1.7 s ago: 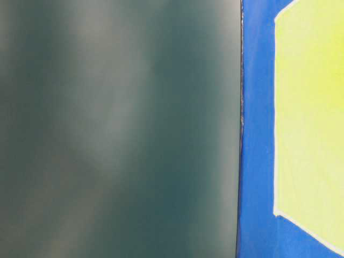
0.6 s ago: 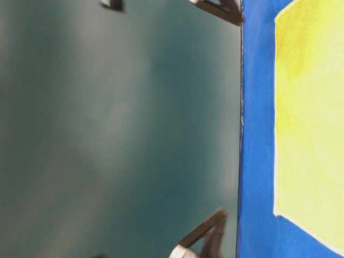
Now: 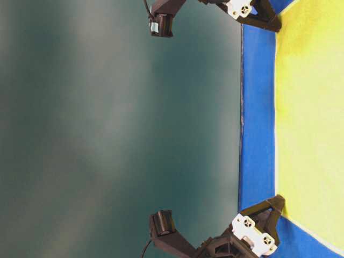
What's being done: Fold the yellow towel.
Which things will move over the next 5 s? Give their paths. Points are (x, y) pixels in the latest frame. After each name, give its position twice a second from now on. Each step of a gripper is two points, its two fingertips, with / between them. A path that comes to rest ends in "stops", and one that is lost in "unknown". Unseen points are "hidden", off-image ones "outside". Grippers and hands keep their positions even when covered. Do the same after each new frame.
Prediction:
yellow towel: (314, 118) (314, 118) (317, 120) (321, 123) (324, 125) (330, 126) (331, 126) (331, 126) (331, 126) (331, 126) (322, 128)
robot's left gripper: (254, 200)/(269, 185) (274, 202)/(277, 200) (236, 196)/(239, 194) (236, 203)/(239, 202) (277, 219)/(282, 221) (340, 248)/outside outside (326, 239)/outside (269, 210)/(288, 217) (302, 208)/(321, 210) (309, 213)/(329, 215)
robot's right gripper: (277, 37)/(261, 27) (273, 33)/(267, 29) (252, 30)/(247, 26) (245, 27)/(240, 23) outside outside outside outside outside outside outside

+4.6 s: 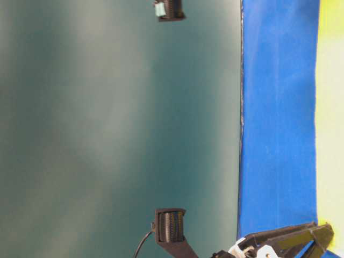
yellow towel: (331, 126) (319, 128) (308, 130) (293, 131) (268, 126) (242, 121) (247, 75) (258, 24) (292, 26) (301, 62) (307, 91)
robot's left gripper: (304, 208)/(324, 210) (315, 216)/(331, 218) (328, 223)/(333, 224) (232, 216)/(235, 217) (185, 216)/(186, 219) (166, 155)/(168, 159) (163, 47)/(166, 46) outside outside (330, 93)/(338, 93) (323, 83)/(333, 82)
robot's right gripper: outside outside outside outside outside (172, 61)/(169, 57) (159, 101)/(156, 96) (162, 57)/(159, 53) (195, 73)/(191, 69) (216, 125)/(211, 121) (216, 129)/(211, 124)

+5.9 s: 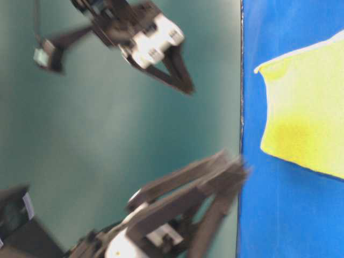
yellow towel: (309, 106) (309, 106) (309, 106) (309, 106) (309, 106) (309, 107) (309, 108) (310, 106) (311, 102) (312, 99) (318, 95)
robot's left gripper: (210, 137)/(225, 149) (127, 218)/(126, 235) (130, 257)/outside (155, 214)/(161, 216) (220, 160)/(234, 145) (246, 149)/(261, 132) (263, 145)/(266, 141) (243, 143)/(247, 141) (229, 144)/(232, 142) (270, 142)/(275, 141) outside
robot's right gripper: (189, 98)/(175, 92) (128, 27)/(125, 25) (144, 2)/(142, 4) (185, 33)/(180, 24) (244, 78)/(233, 66) (274, 85)/(261, 73) (274, 83)/(268, 78) (253, 76)/(247, 71) (241, 76)/(236, 70) (267, 55)/(260, 51) (315, 35)/(306, 34)

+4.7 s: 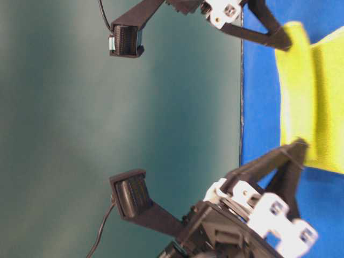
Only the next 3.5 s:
yellow towel: (313, 98) (321, 93) (323, 97) stops
robot's left gripper: (306, 144)/(313, 144) outside outside outside (219, 203)/(239, 230) outside outside outside
robot's right gripper: (290, 44)/(282, 42) (329, 33)/(318, 32) outside/(337, 35) outside/(331, 39) (199, 19)/(191, 28) outside outside outside

